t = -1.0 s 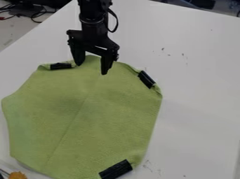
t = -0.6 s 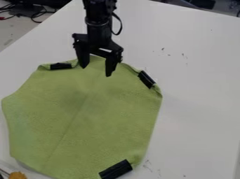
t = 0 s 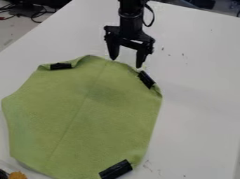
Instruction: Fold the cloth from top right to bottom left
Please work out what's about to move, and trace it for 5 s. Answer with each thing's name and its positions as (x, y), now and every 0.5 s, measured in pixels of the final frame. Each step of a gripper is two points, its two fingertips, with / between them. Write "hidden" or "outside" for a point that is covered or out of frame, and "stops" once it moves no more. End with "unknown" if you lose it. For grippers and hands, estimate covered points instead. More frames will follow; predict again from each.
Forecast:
green cloth with black tape: (82, 117) (82, 117) (82, 117) (82, 117) (86, 114) (101, 103) (105, 99) (93, 105) (83, 106) (76, 110) (69, 114)
black robot gripper: (113, 60)/(138, 68) (126, 61)/(152, 67) (138, 69)/(164, 69) (138, 79)/(161, 79) (140, 77)/(151, 78) (150, 61)/(157, 62) (136, 54)/(142, 55) (89, 63)/(95, 63) (52, 80)/(61, 80) (30, 90)/(46, 90) (9, 99)/(31, 99)

